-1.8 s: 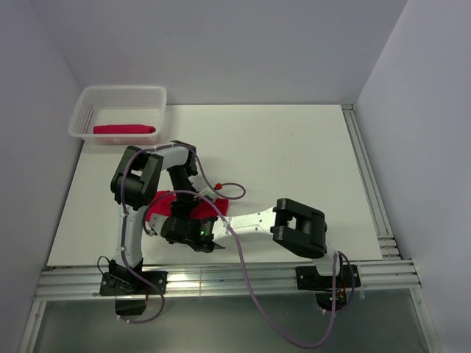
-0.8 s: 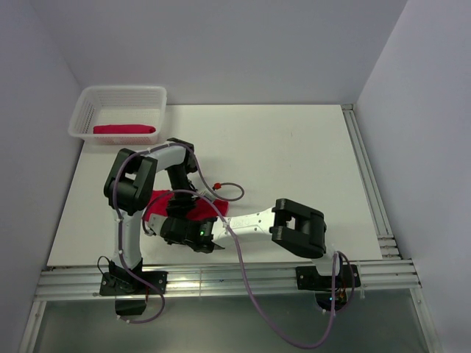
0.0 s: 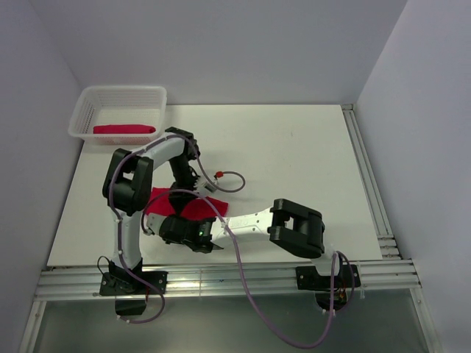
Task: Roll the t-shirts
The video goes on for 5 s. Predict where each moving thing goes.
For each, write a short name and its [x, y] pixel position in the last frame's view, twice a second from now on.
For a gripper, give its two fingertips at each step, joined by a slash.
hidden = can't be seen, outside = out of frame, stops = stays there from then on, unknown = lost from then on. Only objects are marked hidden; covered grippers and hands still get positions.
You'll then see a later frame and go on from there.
loosely rolled red t-shirt: [185, 206] [182, 209] [182, 212] [182, 215] [185, 215] [186, 215] [187, 215] [189, 214] [191, 214] stops
robot's left gripper: [185, 203]/[180, 214] [174, 159]/[176, 177] [145, 138]/[158, 156] [146, 148]/[158, 171] [164, 186]/[165, 211] [175, 205]/[170, 230] [173, 199]/[170, 222] [167, 194]/[165, 214] [161, 190]/[157, 205] [158, 201]/[157, 204] [158, 202]/[157, 203]
robot's right gripper: [184, 233]/[186, 226] [181, 236]/[183, 229] [180, 234]/[181, 228] [183, 226]/[184, 224] [189, 221]/[191, 221] [189, 220]/[191, 221] [189, 220]/[192, 221] [190, 220]/[192, 220] [192, 221]/[194, 222] [193, 220]/[195, 221] [211, 208]/[215, 208]

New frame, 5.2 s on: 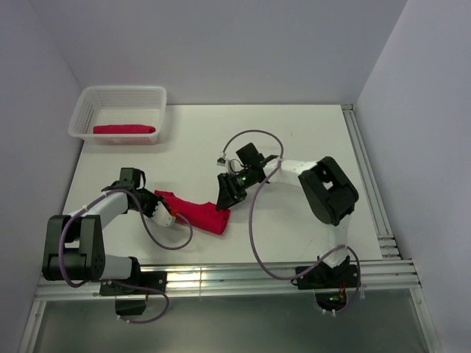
loosely rolled red t-shirt: [193, 213] [192, 213] [190, 210] [190, 207] [191, 204] [190, 204] [187, 208] [181, 195] [173, 167] [165, 140] [181, 129]
white plastic basket: [119, 114] [119, 114] [119, 114] [119, 114] [119, 114] [119, 114] [119, 114] [119, 114] [119, 114] [119, 114] [137, 120]
tightly rolled red t-shirt: [124, 130] [124, 130] [124, 130] [124, 130] [124, 130] [124, 130] [124, 130] [124, 130] [124, 130] [124, 130] [141, 136]
robot's left gripper: [157, 202]/[157, 203] [158, 201]/[157, 203] [158, 202]/[157, 204] [157, 203]/[157, 204] [158, 203]/[157, 204] [157, 204]/[156, 205] [156, 210]/[155, 212] [150, 204]/[150, 205] [137, 152]/[137, 153] [129, 114]/[130, 115] [147, 124]/[149, 125]
robot's right gripper: [216, 210]/[222, 209] [223, 217]/[239, 205] [212, 238]/[224, 217] [206, 238]/[213, 216] [210, 223]/[213, 214] [210, 216]/[211, 214] [211, 223]/[213, 220] [208, 207]/[210, 204] [193, 162]/[195, 159] [182, 127]/[185, 125] [187, 131]/[190, 129]

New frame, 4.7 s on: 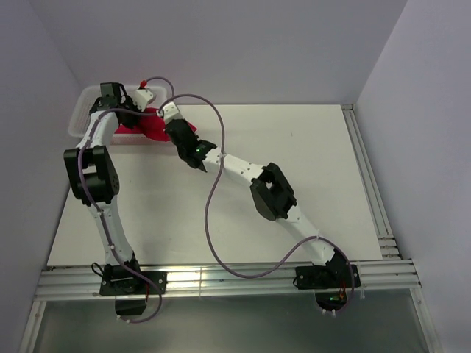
loosely rolled red t-shirt: [161, 126] [199, 132] [223, 135] [223, 135] [202, 135] [203, 138] [203, 149] [201, 157] [200, 160] stops
white plastic basket: [119, 114] [154, 125] [182, 138] [200, 151] [200, 151] [200, 150] [200, 150] [198, 151] [196, 152] stops
tightly rolled red t-shirt: [124, 130] [157, 141] [184, 156] [199, 171] [199, 171] [199, 171] [199, 170] [198, 172] [196, 173] stops
robot's left gripper: [137, 121]/[138, 122] [170, 132]/[170, 133] [218, 164]/[219, 165] [205, 131]/[206, 133] [171, 122]/[172, 123] [178, 123]/[179, 124] [177, 142]/[177, 143] [170, 148]/[170, 149] [167, 154]/[167, 157] [163, 152]/[163, 159] [160, 150]/[159, 157]
robot's right gripper: [182, 131]/[184, 129] [205, 131]/[208, 129] [253, 138]/[256, 137] [247, 136]/[250, 134] [219, 145]/[222, 143] [229, 135]/[232, 133] [229, 156]/[231, 153] [223, 166]/[225, 163] [222, 171]/[224, 169] [222, 174]/[224, 169] [219, 178]/[225, 167]

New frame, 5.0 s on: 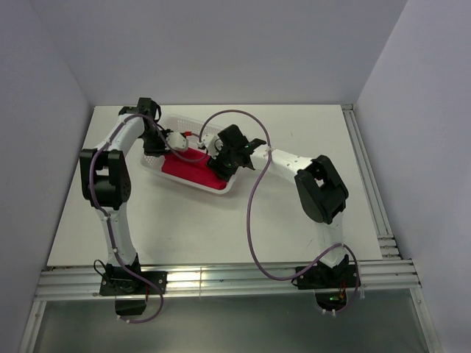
robot's left gripper: [160, 149]/[158, 157] [158, 145]/[156, 157] [156, 136]/[155, 150] [162, 111]/[167, 125] [184, 123]/[189, 133] [184, 144]/[188, 151] [176, 147]/[181, 154] [165, 136]/[173, 144] [132, 121]/[153, 132] [124, 165]/[150, 171] [119, 171]/[145, 170]
robot's right gripper: [219, 178]/[225, 167] [218, 180]/[225, 167] [220, 176]/[228, 162] [228, 149]/[228, 148] [210, 158]/[210, 158] [206, 160]/[206, 160] [207, 164]/[207, 164] [221, 161]/[221, 161] [247, 159]/[266, 155] [288, 185]/[305, 185] [292, 189]/[309, 191]

